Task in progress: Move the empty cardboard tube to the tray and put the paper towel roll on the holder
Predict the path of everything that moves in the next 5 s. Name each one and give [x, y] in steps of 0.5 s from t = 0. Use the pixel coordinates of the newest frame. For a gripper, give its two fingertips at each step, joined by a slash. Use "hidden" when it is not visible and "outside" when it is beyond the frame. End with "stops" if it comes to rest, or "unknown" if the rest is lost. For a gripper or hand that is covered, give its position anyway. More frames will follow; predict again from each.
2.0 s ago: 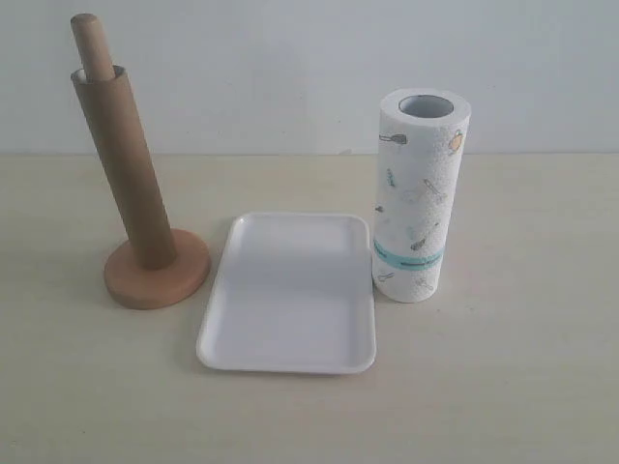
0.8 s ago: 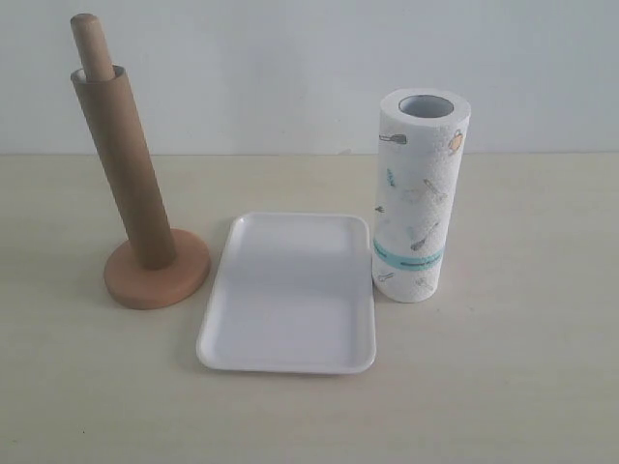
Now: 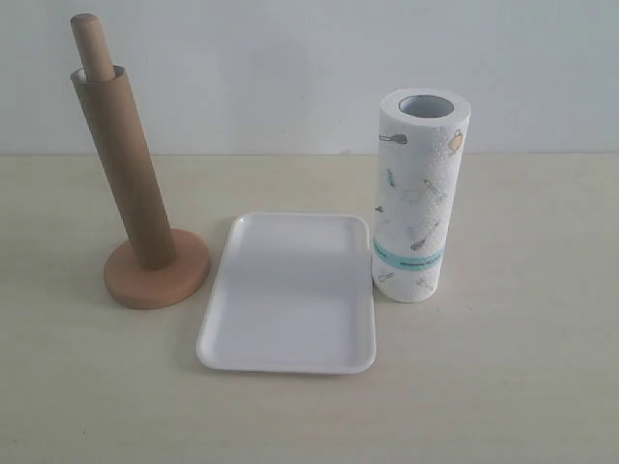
brown cardboard tube: [126, 168] [126, 168] [126, 168] [126, 168] [126, 168] [124, 155] [103, 72] [94, 16] [154, 55] [194, 138] [228, 211]
robot's left gripper: outside outside [28, 193]/[32, 195] [74, 153]/[130, 163] [86, 138]/[139, 137] [108, 129]/[148, 123] outside outside [207, 1]/[265, 19] [260, 149]/[311, 146] [199, 166]/[253, 171]

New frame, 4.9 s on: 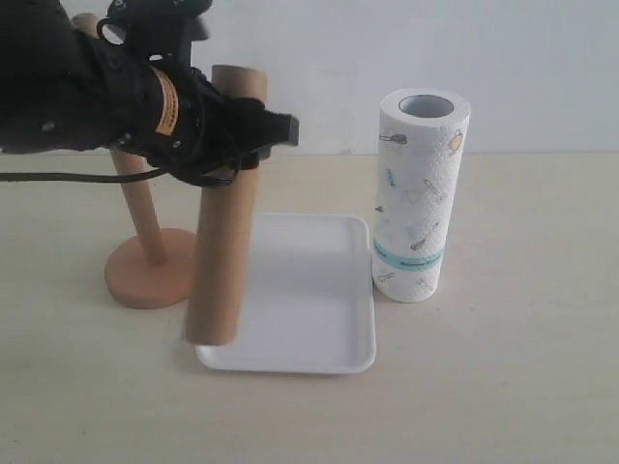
brown cardboard tube: [226, 205] [235, 238] [257, 265] [294, 283] [324, 296] [354, 309] stops
robot's left gripper: [216, 139]/[269, 139] [239, 155]/[290, 161] [275, 210]/[321, 204] [273, 223]/[315, 214] [273, 227]/[314, 212] [281, 231]/[325, 214] [304, 92]/[308, 91] outside stops

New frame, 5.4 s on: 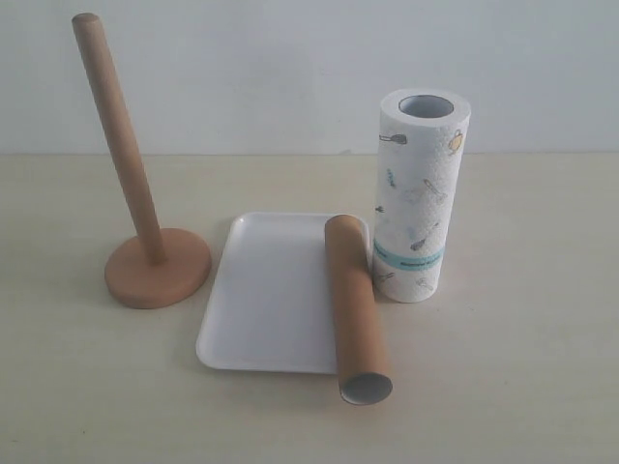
robot's right gripper: outside outside outside outside outside outside outside outside [573, 246]/[580, 243] [573, 235]/[580, 232] [523, 244]/outside

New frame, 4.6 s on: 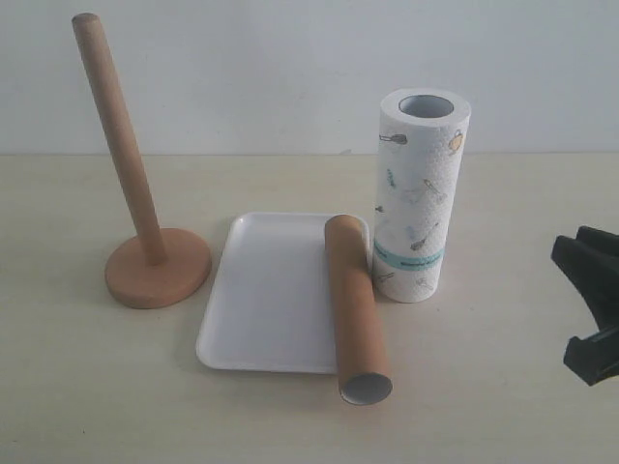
printed paper towel roll: [417, 195] [417, 195] [417, 195] [417, 195] [409, 190] [412, 190] [430, 162] [454, 62] [315, 48] hidden [92, 5]
robot's right gripper: [562, 243]/[581, 235] [524, 240]/[617, 225] [481, 229]/[566, 200] [415, 229]/[476, 193] [361, 188]/[419, 153] [367, 170]/[410, 150] [373, 162]/[417, 149] outside outside outside outside

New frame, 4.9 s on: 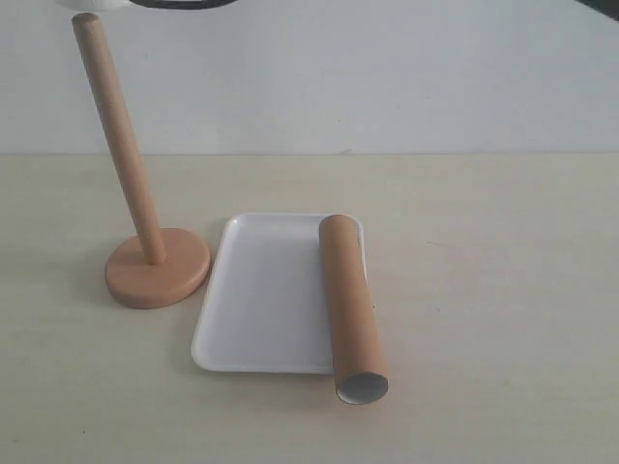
brown cardboard tube: [351, 309] [351, 309] [351, 309] [351, 309] [354, 309] [354, 310] [353, 310] [356, 310] [365, 312] stops
printed paper towel roll: [93, 3] [91, 14] [90, 30] [98, 43] [111, 49] [123, 73] [135, 102] [152, 153] [159, 172] [149, 178] [145, 180]
white rectangular tray: [285, 294] [285, 294] [285, 294] [285, 294] [287, 294] [288, 294] [288, 294] [292, 294] [301, 293] stops
wooden paper towel holder: [138, 184] [138, 184] [138, 184] [141, 183] [149, 183] [151, 184] [151, 185] [156, 185] [162, 187] [159, 189] [158, 189]
robot's right gripper: outside outside outside outside outside outside/[69, 3] [67, 60]/[134, 47] [98, 130]/[160, 111] [95, 130]/[165, 122] [58, 102]/[131, 74] [48, 42]/[128, 12]

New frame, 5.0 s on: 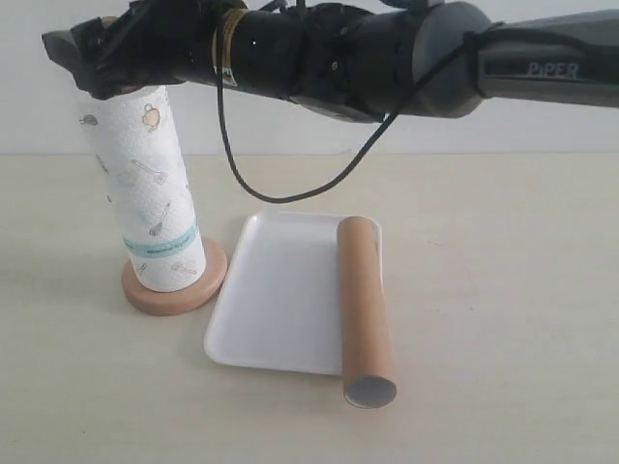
robot's right gripper: [48, 42]/[128, 12] outside outside outside outside outside outside outside [600, 25]/[603, 24] [578, 100]/[581, 98] outside

